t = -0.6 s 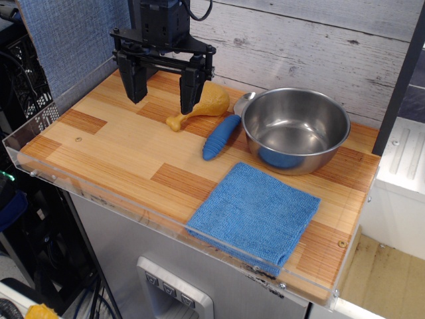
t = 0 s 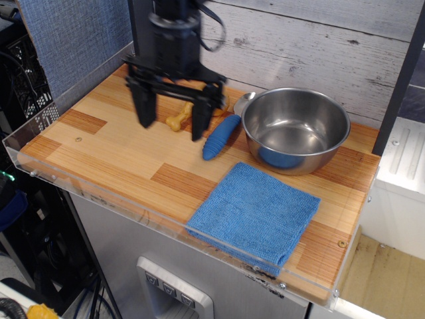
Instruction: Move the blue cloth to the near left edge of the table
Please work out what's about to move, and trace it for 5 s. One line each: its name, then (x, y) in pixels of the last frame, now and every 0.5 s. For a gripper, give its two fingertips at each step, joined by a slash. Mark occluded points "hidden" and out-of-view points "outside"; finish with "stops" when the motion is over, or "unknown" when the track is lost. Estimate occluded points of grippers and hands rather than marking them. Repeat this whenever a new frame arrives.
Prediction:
blue cloth: (254, 217) (254, 217) (254, 217) (254, 217) (254, 217) (254, 216) (231, 206) (183, 178) (139, 147) (97, 133) (76, 138)
blue-handled spoon: (226, 128) (226, 128) (226, 128) (226, 128) (226, 128) (226, 128) (226, 128) (218, 122) (203, 112) stops
toy chicken drumstick: (203, 104) (203, 104) (203, 104) (203, 104) (203, 104) (203, 104) (203, 104) (200, 100) (195, 93) stops
black robot gripper: (147, 127)/(197, 140) (175, 149)/(225, 166) (202, 171)/(254, 192) (224, 192)/(275, 216) (220, 210)/(268, 231) (219, 213)/(265, 231) (197, 203)/(241, 220) (152, 176)/(193, 190) (111, 146)/(148, 157) (70, 132)/(106, 142) (44, 139)/(80, 151)

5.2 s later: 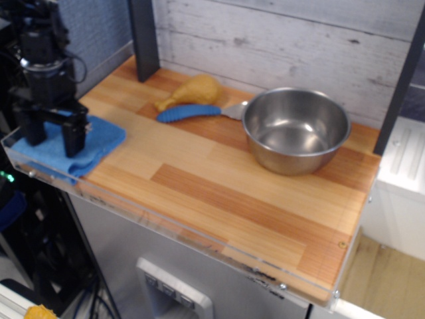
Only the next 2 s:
black robot gripper: (36, 144)/(72, 156) (14, 77)/(56, 82) (27, 57)/(68, 61) (64, 50)/(110, 58) (86, 45)/(135, 56)

